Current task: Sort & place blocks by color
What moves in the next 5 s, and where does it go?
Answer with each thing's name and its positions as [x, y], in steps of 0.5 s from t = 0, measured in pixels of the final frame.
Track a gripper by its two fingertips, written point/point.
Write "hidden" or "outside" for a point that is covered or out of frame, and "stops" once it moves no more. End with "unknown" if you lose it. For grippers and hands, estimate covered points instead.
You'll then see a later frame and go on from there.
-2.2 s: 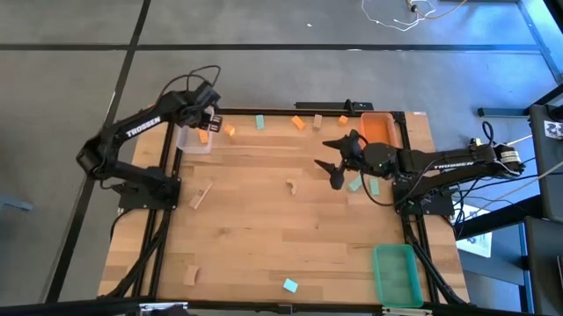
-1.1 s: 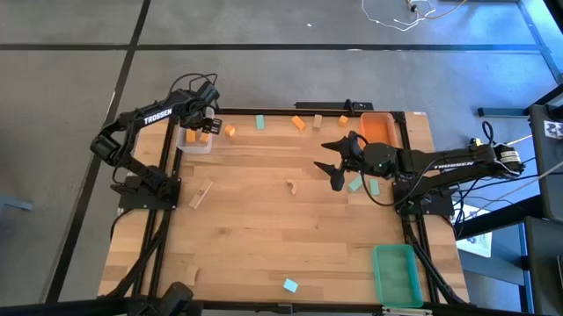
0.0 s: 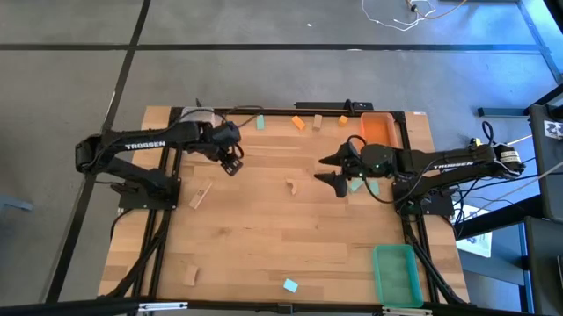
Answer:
robot's left gripper: [227, 153]/[234, 160] [230, 159]/[235, 168] [232, 160]/[237, 168] [232, 160]/[237, 169] [233, 160]/[238, 169] [234, 160]/[239, 168] [234, 159]/[239, 168] [236, 158]/[240, 168] [241, 153]/[244, 162] stops
robot's right gripper: [314, 177]/[318, 163] [332, 195]/[341, 185] [319, 186]/[327, 182] [323, 173]/[335, 172] [349, 185]/[368, 184] [339, 184]/[358, 187] [335, 182]/[354, 186] [344, 181]/[361, 189] [332, 180]/[350, 187] [297, 183]/[313, 182] [288, 188]/[303, 184]

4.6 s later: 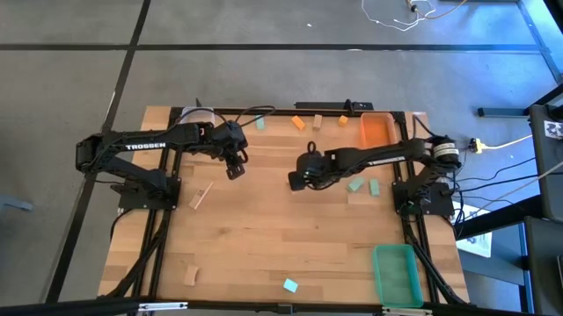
wooden arch block: [292, 186] hidden hidden hidden hidden hidden hidden hidden hidden hidden [369, 141]
robot's left gripper: [240, 151]/[244, 161] [240, 151]/[244, 160] [240, 151]/[244, 160] [240, 151]/[244, 160] [240, 151]/[244, 160] [240, 151]/[244, 160] [240, 149]/[244, 159] [246, 140]/[251, 150] [249, 134]/[254, 143] [249, 134]/[254, 143] [233, 153]/[239, 160]
robot's right gripper: [296, 184]/[311, 183] [288, 188]/[303, 184] [286, 186]/[300, 181] [290, 186]/[299, 182] [292, 186]/[296, 184] [311, 170]/[314, 168] [345, 145]/[348, 143] [378, 138]/[382, 136] [378, 144]/[382, 143] [373, 143]/[382, 141] [347, 138]/[355, 134]

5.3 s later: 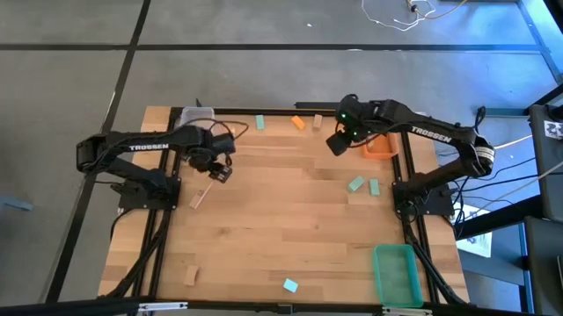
long wooden plank: [201, 194] [201, 194] [201, 194] [201, 194] hidden hidden hidden [247, 163] [254, 161] [260, 160] [263, 165]
robot's left gripper: [207, 170]/[216, 175] [201, 186]/[210, 191] [194, 197]/[203, 202] [195, 197]/[203, 202] [193, 199]/[200, 203] [198, 199]/[204, 202] [221, 188]/[226, 191] [248, 157]/[250, 162] [256, 163]/[256, 167] [255, 166]/[255, 170] [259, 176]/[259, 179]
robot's right gripper: [338, 140]/[345, 135] [334, 140]/[341, 135] [334, 140]/[341, 135] [333, 139]/[340, 134] [332, 139]/[339, 134] [323, 132]/[329, 125] [316, 132]/[320, 124] [307, 143]/[305, 133] [284, 151]/[280, 141] [276, 156]/[272, 146] [277, 161]/[273, 152]

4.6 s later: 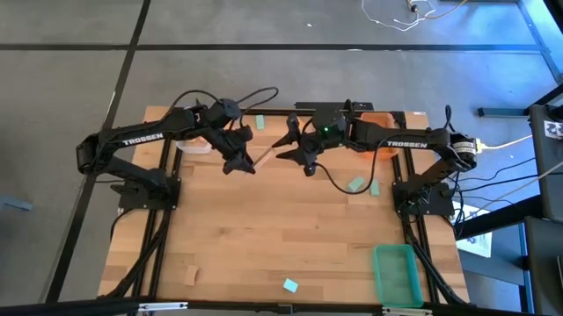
long wooden plank: [261, 160] [263, 166] [264, 172] [264, 174] [264, 174] [265, 173] [269, 157] [287, 144] hidden hidden [376, 129]
robot's left gripper: [256, 167]/[255, 171] [260, 175]/[259, 178] [259, 177]/[258, 179] [259, 179]/[258, 182] [259, 178]/[259, 182] [260, 177]/[259, 181] [260, 160]/[260, 167] [258, 141]/[258, 149] [255, 128]/[257, 136] stops
robot's right gripper: [276, 157]/[272, 147] [278, 162]/[274, 152] [279, 166]/[274, 156] [274, 173]/[268, 165] [272, 173]/[268, 167] [271, 171]/[269, 168] [271, 160]/[270, 156] [279, 150]/[279, 146] [325, 130]/[327, 127] [373, 122]/[376, 120] [378, 127]/[381, 125]

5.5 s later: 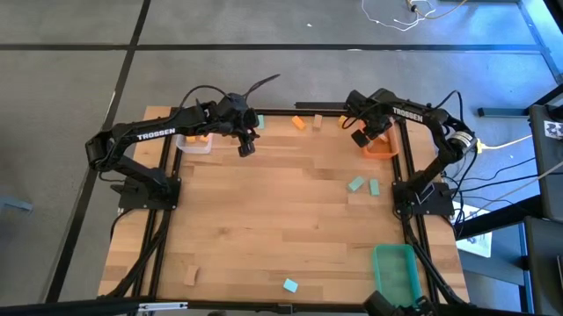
robot's left gripper: [257, 127]/[259, 135] [257, 127]/[259, 135] [257, 129]/[259, 137] [258, 132]/[260, 140] [254, 140]/[255, 147] [247, 166]/[246, 173] [238, 188]/[236, 195] [233, 187]/[231, 195] [225, 193]/[224, 201] [215, 202]/[212, 211] [207, 204]/[203, 213]
robot's right gripper: [376, 136]/[382, 132] [373, 122]/[379, 119] [355, 135]/[359, 132] [349, 153]/[352, 149] [344, 157]/[345, 152] [323, 195]/[322, 189] [322, 220]/[322, 220] [319, 227]/[320, 220] [312, 247]/[312, 234] [294, 269]/[296, 256] [289, 283]/[292, 268]

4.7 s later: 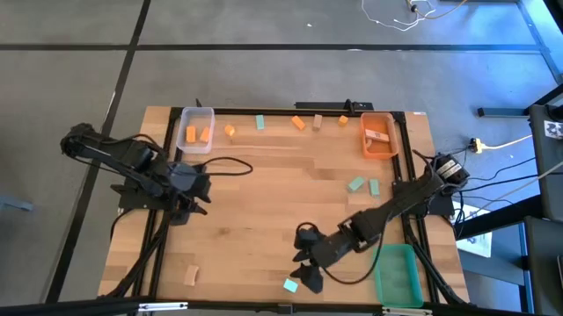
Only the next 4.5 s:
robot's right gripper: [290, 275]/[293, 261] [289, 286]/[292, 271] [288, 288]/[291, 272] [288, 285]/[292, 270] [286, 284]/[290, 269] [286, 290]/[290, 276] stops

